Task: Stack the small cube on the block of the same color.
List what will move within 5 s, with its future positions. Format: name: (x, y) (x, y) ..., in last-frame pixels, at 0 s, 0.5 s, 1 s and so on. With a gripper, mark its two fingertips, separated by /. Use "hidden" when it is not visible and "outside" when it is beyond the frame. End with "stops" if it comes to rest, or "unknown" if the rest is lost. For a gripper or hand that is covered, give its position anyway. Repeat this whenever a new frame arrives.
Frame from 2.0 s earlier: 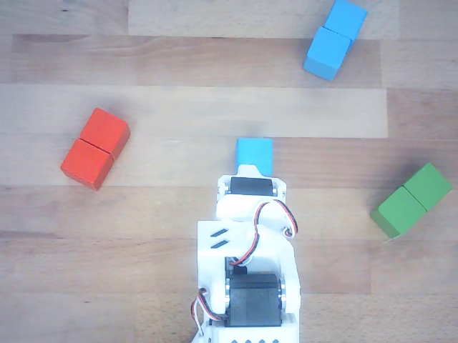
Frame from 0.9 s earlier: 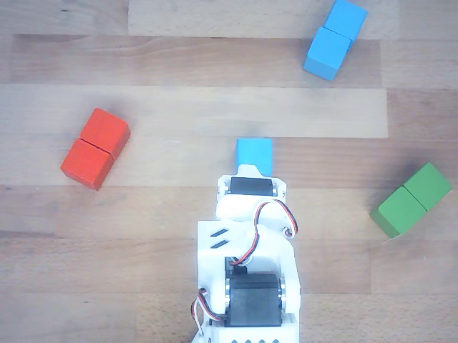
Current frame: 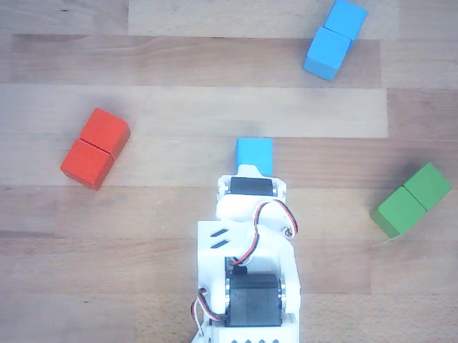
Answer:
white robot gripper: (248, 167)/(248, 177) (248, 167)/(248, 177) (248, 167)/(248, 177) (248, 167)/(248, 177) (248, 140)/(249, 151) (248, 112)/(249, 125) (244, 111)/(244, 126) (241, 126)/(242, 151) (242, 141)/(243, 180) (245, 144)/(247, 190) (250, 141)/(251, 187)

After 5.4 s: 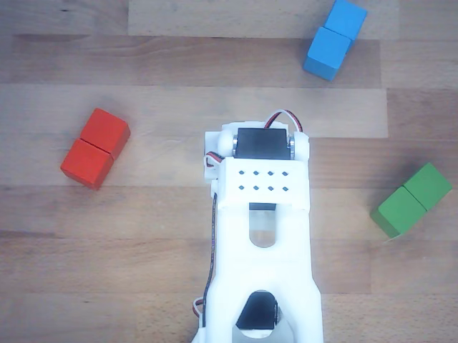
white robot gripper: (254, 138)/(254, 184) (254, 140)/(254, 181) (255, 142)/(254, 179) (255, 144)/(254, 176) (258, 124)/(257, 157) (267, 96)/(265, 130) (302, 40)/(298, 74) (331, 13)/(324, 45) (341, 21)/(333, 54) (335, 21)/(329, 54) (331, 21)/(326, 54)

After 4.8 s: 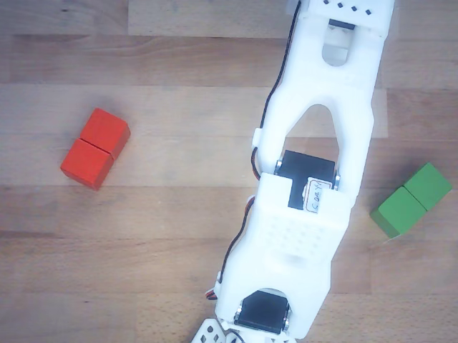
white robot gripper: (331, 21)/(326, 54) (331, 21)/(326, 54) (333, 12)/(326, 54) (336, 5)/(328, 54) (362, 13)/(350, 60) (420, 37)/(399, 77) (430, 53)/(407, 90) (342, 86)/(330, 122) (256, 143)/(256, 165) (245, 160)/(245, 171) (245, 161)/(245, 172)

